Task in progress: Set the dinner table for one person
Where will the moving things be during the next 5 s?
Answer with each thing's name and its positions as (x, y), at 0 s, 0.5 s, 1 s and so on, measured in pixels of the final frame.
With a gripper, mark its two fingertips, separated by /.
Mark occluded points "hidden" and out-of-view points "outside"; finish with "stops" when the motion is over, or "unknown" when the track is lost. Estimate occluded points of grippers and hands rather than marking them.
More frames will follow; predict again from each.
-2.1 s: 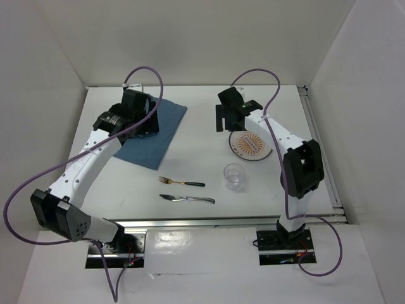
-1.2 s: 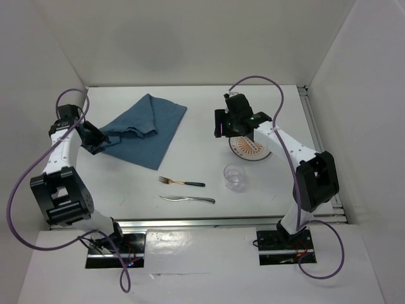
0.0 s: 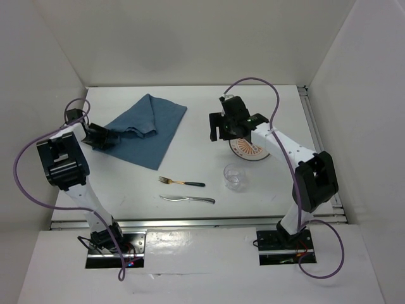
blue cloth placemat: (144, 132) (144, 132) (143, 131) (142, 131) (142, 130) (155, 118) (175, 120) (185, 112) (186, 95) (182, 115) (180, 95)
robot's left gripper: (113, 145)/(116, 137) (115, 140)/(115, 140) (107, 124)/(107, 124) (105, 119)/(105, 119) (106, 118)/(106, 118) (122, 91)/(122, 91) (132, 144)/(132, 144) (130, 134)/(130, 134) (106, 87)/(106, 87) (108, 95)/(108, 95) (99, 84)/(99, 84)
robot's right gripper: (211, 138)/(227, 136) (207, 139)/(224, 137) (162, 168)/(180, 163) (151, 167)/(164, 167) (155, 165)/(155, 165) (196, 93)/(196, 93) (218, 131)/(218, 131) (216, 127)/(216, 127) (241, 57)/(241, 57) (239, 65)/(239, 65) (242, 66)/(242, 66)

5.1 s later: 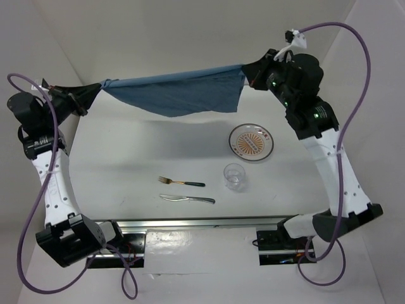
blue cloth placemat: (180, 91) (183, 116) (178, 89) (183, 103) (186, 113) stops
orange patterned plate: (251, 142) (251, 142) (251, 142) (251, 142) (251, 142) (251, 142) (251, 142) (251, 142) (256, 141) (263, 141) (268, 143)
robot's left gripper: (99, 85)/(99, 85) (94, 79)/(94, 79) (108, 62)/(108, 62) (126, 99)/(126, 94) (118, 128)/(120, 122) (129, 152)/(138, 141) (130, 152)/(138, 142) (128, 151)/(137, 141) stops
robot's right gripper: (245, 66)/(245, 66) (254, 66)/(254, 66) (237, 54)/(237, 54) (236, 89)/(236, 89) (235, 114)/(242, 115) (233, 135)/(239, 138) (264, 136)/(276, 146) (267, 147)/(274, 156) (269, 152)/(269, 152) (281, 154)/(285, 159) (269, 132)/(281, 141)

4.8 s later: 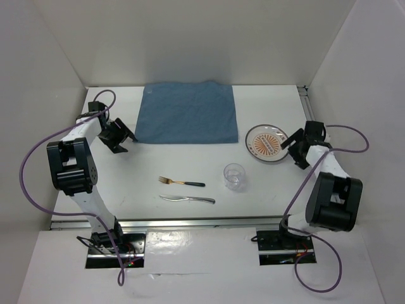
blue cloth placemat: (186, 113) (186, 113) (186, 113) (186, 113) (187, 118) (187, 126) stops
orange patterned plate: (268, 143) (268, 143) (268, 143) (268, 143) (268, 143) (268, 143) (268, 143) (268, 143) (268, 143) (267, 142) (272, 133)
robot's left gripper: (126, 151)/(136, 140) (128, 141)/(138, 132) (135, 143)/(137, 141) (136, 140)/(137, 139) (135, 145)/(136, 144) (134, 156)/(135, 155) (123, 158)/(139, 146) (121, 127)/(138, 119) (136, 136)/(155, 131) stops
robot's right gripper: (283, 148)/(295, 162) (238, 137)/(247, 143) (228, 142)/(237, 148) (230, 138)/(234, 141) (233, 141)/(233, 141) (237, 149)/(237, 149) (233, 146)/(248, 153) (274, 128)/(288, 140) (274, 152)/(285, 167) (270, 153)/(277, 165) (281, 148)/(281, 148)

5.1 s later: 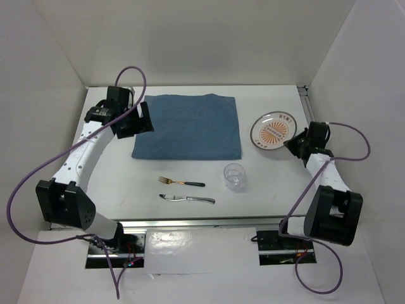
orange patterned plate: (273, 130) (234, 105) (199, 122) (193, 122) stops
clear drinking glass: (234, 177) (234, 177) (234, 177) (234, 177) (234, 177) (234, 177) (234, 177) (234, 177) (232, 153) (227, 110) (224, 105)
robot's left gripper: (133, 135)/(153, 129) (131, 132)/(151, 127) (126, 126)/(146, 119) (125, 127)/(146, 120) (127, 128)/(147, 122) (128, 128)/(148, 122) (130, 128)/(149, 122) (131, 131)/(151, 125) stops
robot's right gripper: (285, 143)/(285, 143) (250, 115)/(250, 115) (215, 127)/(216, 128) (209, 128)/(209, 128) (205, 124)/(214, 133) (208, 113)/(223, 122) (238, 130)/(255, 137) (236, 168)/(251, 171) (243, 174)/(243, 174) (237, 109)/(238, 109) (232, 107)/(233, 107)

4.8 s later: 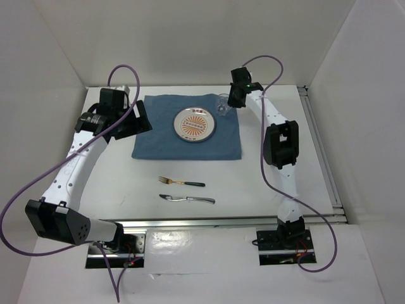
gold fork with dark handle: (182, 182) (182, 182) (182, 182) (182, 182) (182, 182) (182, 182) (176, 172) (155, 139) (156, 123) (161, 125) (164, 124)
robot's left gripper: (132, 133)/(151, 127) (132, 135)/(152, 129) (132, 137)/(151, 131) (125, 133)/(145, 127) (117, 135)/(137, 126) (115, 136)/(135, 126) (112, 133)/(132, 123) (99, 123)/(119, 111) (100, 127)/(119, 114) (102, 129)/(121, 117) (103, 131)/(122, 119)
robot's right gripper: (232, 105)/(232, 106) (229, 105)/(237, 107) (228, 94)/(246, 98) (199, 135)/(212, 130) (192, 186)/(201, 175) (189, 186)/(194, 180) (186, 179)/(187, 178) (151, 142)/(152, 142) (154, 130)/(155, 130) (158, 130)/(160, 131) (162, 129)/(164, 130)

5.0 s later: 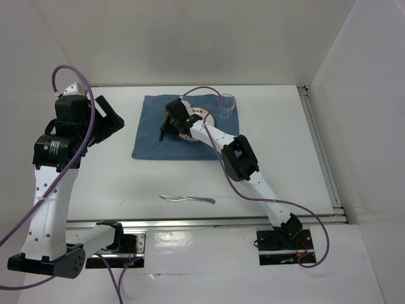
silver table knife: (187, 199) (187, 199) (187, 199) (187, 199) (187, 199) (187, 198) (188, 193) (192, 191) (196, 176) (222, 150) (230, 138)
robot's left gripper: (103, 131)/(122, 119) (103, 131)/(122, 119) (103, 131)/(122, 120) (107, 131)/(127, 121) (114, 133)/(133, 125) stops
robot's right gripper: (162, 130)/(164, 130) (157, 130)/(165, 132) (151, 128)/(161, 130) (185, 173)/(195, 166) (197, 210)/(208, 198) (194, 204)/(202, 193) (196, 197)/(198, 195) (198, 196)/(200, 193) (200, 182)/(203, 180) (225, 156)/(228, 156) (229, 142)/(232, 142)

